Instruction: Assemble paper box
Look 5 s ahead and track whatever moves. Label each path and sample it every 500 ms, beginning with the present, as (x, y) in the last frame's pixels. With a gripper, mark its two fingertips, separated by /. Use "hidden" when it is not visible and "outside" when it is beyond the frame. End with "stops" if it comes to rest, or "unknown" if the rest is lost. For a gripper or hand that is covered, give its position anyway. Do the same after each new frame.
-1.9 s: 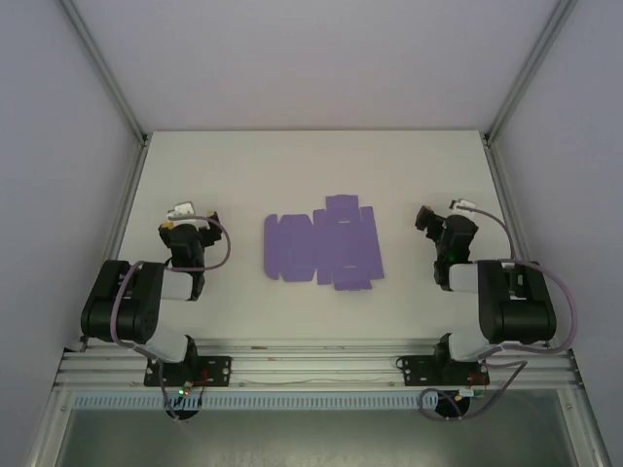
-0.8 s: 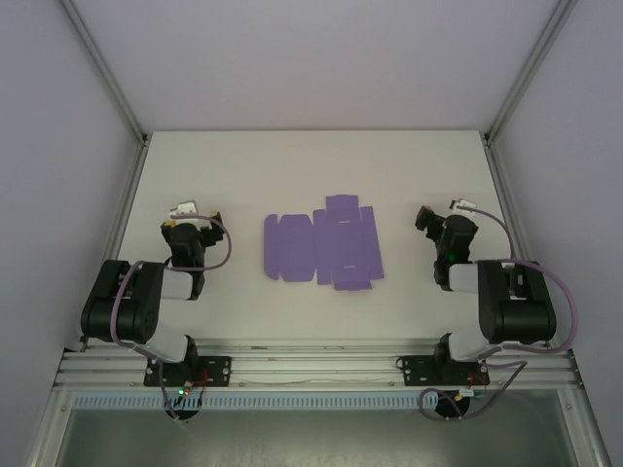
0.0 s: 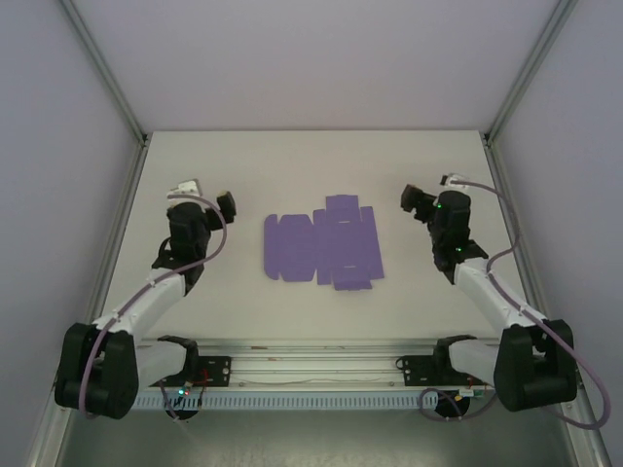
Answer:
purple paper box blank: (325, 244) (325, 244) (321, 240) (325, 236) (327, 223) (328, 206) (331, 213) (336, 233) (333, 263) (331, 287) (328, 293)
robot's left gripper: (188, 199)/(224, 193) (231, 244)/(260, 238) (261, 246)/(282, 241) (281, 238)/(289, 235) (284, 217)/(285, 216) (280, 207)/(280, 207) (271, 209)/(272, 210) (235, 235)/(259, 227) (226, 235)/(254, 227) (224, 239)/(253, 231) (238, 234)/(267, 227)
robot's right gripper: (406, 190)/(440, 192) (357, 240)/(372, 241) (356, 243)/(366, 244) (355, 242)/(365, 243) (368, 227)/(390, 230) (374, 218)/(389, 217) (378, 219)/(378, 219) (374, 238)/(374, 238) (366, 243)/(366, 243) (354, 249)/(354, 249) (344, 251)/(344, 251)

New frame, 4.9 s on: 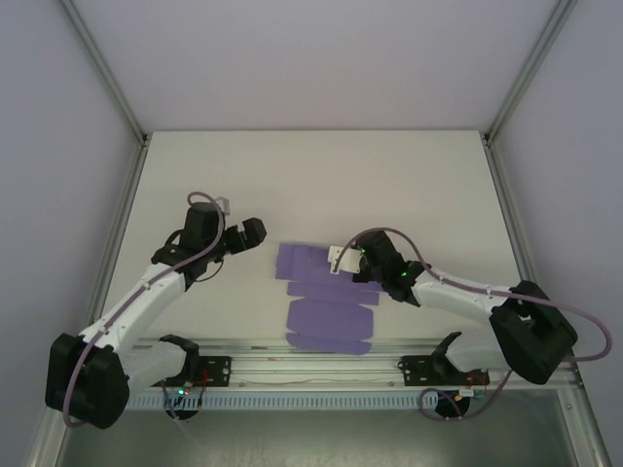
purple paper box blank: (329, 295) (323, 289) (318, 276) (316, 264) (319, 255) stops
robot's left gripper: (232, 236)/(262, 228) (260, 234)/(287, 232) (275, 235)/(301, 236) (278, 223)/(305, 221) (250, 230)/(280, 227) (226, 250)/(256, 241) (247, 241)/(274, 237) (261, 235)/(283, 235) (251, 233)/(278, 235) (263, 239)/(276, 244) (276, 241)/(277, 241)
robot's right gripper: (345, 252)/(345, 252) (338, 245)/(338, 245) (334, 235)/(334, 235) (335, 227)/(335, 227) (338, 218)/(338, 218) (342, 218)/(342, 218) (341, 215)/(341, 215) (339, 213)/(339, 213) (340, 217)/(340, 217) stops

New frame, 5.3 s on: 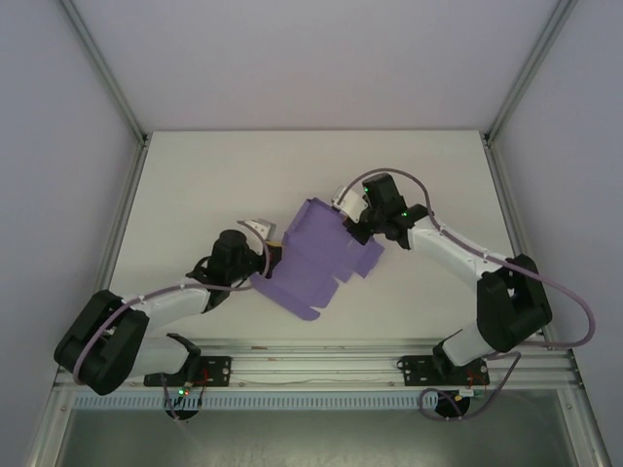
purple paper box blank: (316, 258) (325, 262) (325, 265) (324, 269) (324, 268) (322, 265) (321, 263) (322, 258) (326, 251) (328, 246) (329, 244)
robot's left gripper: (284, 245)/(284, 245) (303, 258)/(304, 258) (275, 232)/(308, 246) (256, 231)/(284, 236) (254, 231)/(280, 232) (248, 242)/(278, 243) (284, 249)/(306, 256) (278, 238)/(308, 246) (219, 228)/(253, 221) (230, 214)/(262, 207) (258, 211)/(283, 212)
robot's right gripper: (341, 219)/(341, 219) (342, 221)/(342, 221) (345, 230)/(345, 229) (344, 232)/(344, 232) (344, 233)/(344, 233) (344, 228)/(345, 228) (343, 225)/(343, 225) (346, 223)/(346, 223) (338, 216)/(338, 216) (334, 210)/(334, 210) (334, 212)/(334, 212)

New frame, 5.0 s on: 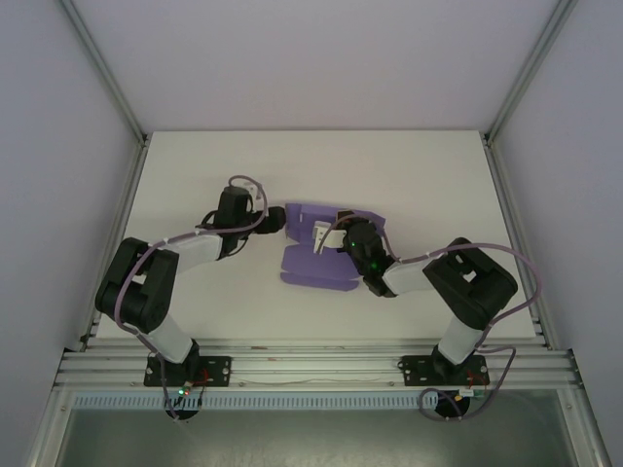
purple paper box blank: (329, 244) (330, 244) (330, 244) (329, 246) (330, 247) (327, 249) (325, 262) (326, 268) (324, 264) (322, 259) (320, 254)
robot's left gripper: (258, 211)/(283, 212) (285, 217)/(297, 222) (296, 222)/(309, 228) (297, 222)/(308, 228) (304, 218)/(306, 218) (305, 220)/(307, 221) (308, 231)/(310, 232) (313, 235)/(315, 236) (308, 236)/(316, 240) (312, 233)/(314, 234) (303, 229)/(304, 229)
robot's right gripper: (334, 212)/(334, 212) (334, 213)/(334, 213) (335, 216)/(335, 216) (334, 219)/(334, 219) (334, 219)/(334, 219) (335, 232)/(340, 211) (342, 226)/(362, 198) (323, 233)/(337, 214) (322, 230)/(332, 216) (323, 231)/(337, 214) (358, 236)/(382, 219)

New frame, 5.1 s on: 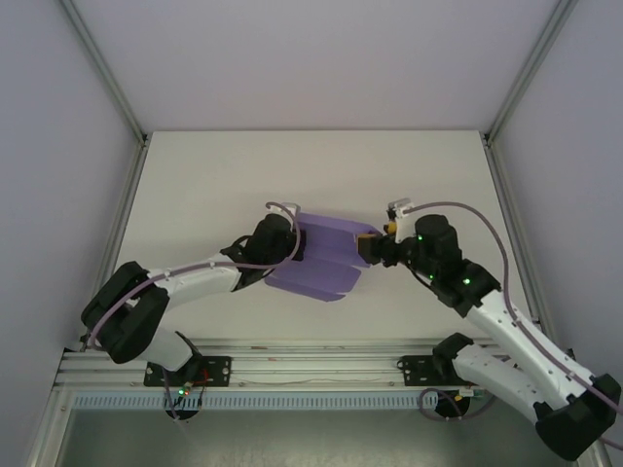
purple paper box blank: (319, 253) (317, 252) (316, 250) (315, 246) (310, 245) (307, 243) (304, 240) (302, 237) (303, 243) (303, 249) (308, 250)
robot's left gripper: (303, 231)/(304, 232) (298, 232)/(300, 232) (300, 212)/(302, 212) (284, 220)/(298, 221) (272, 219)/(298, 223) (288, 217)/(308, 225) (296, 219)/(301, 221) (287, 210)/(288, 211) (275, 224)/(276, 224) (274, 226)/(275, 226) (285, 225)/(286, 225)
robot's right gripper: (356, 242)/(377, 225) (357, 244)/(358, 243) (358, 235)/(358, 234) (354, 237)/(354, 236) (347, 246)/(347, 245) (343, 253)/(343, 253) (342, 249)/(342, 248) (346, 245)/(358, 229) (341, 233)/(368, 209) (331, 234)/(358, 213) (330, 225)/(362, 212)

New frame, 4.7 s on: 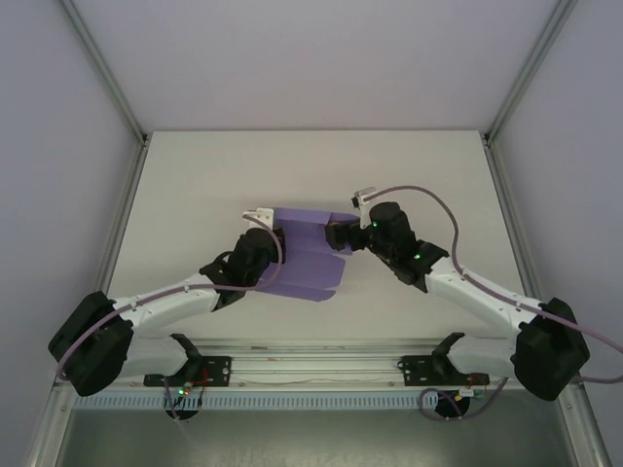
purple paper box blank: (304, 251) (311, 249) (319, 247) (321, 245) (318, 244) (315, 243) (311, 247) (309, 250) (309, 249) (311, 242) (314, 235)
robot's left gripper: (278, 227)/(279, 227) (287, 224)/(288, 224) (289, 220)/(290, 221) (291, 223)/(292, 224) (295, 224)/(297, 224) (288, 222)/(290, 223) (282, 230)/(284, 231) (285, 229)/(286, 230) (286, 229)/(288, 230) stops
robot's right gripper: (326, 229)/(355, 210) (338, 232)/(372, 220) (369, 253)/(403, 246) (359, 245)/(392, 236) (343, 241)/(374, 229) (357, 237)/(391, 225) (376, 232)/(406, 224) (354, 244)/(369, 233) (334, 241)/(342, 232) (329, 226)/(338, 220) (338, 216)/(339, 215)

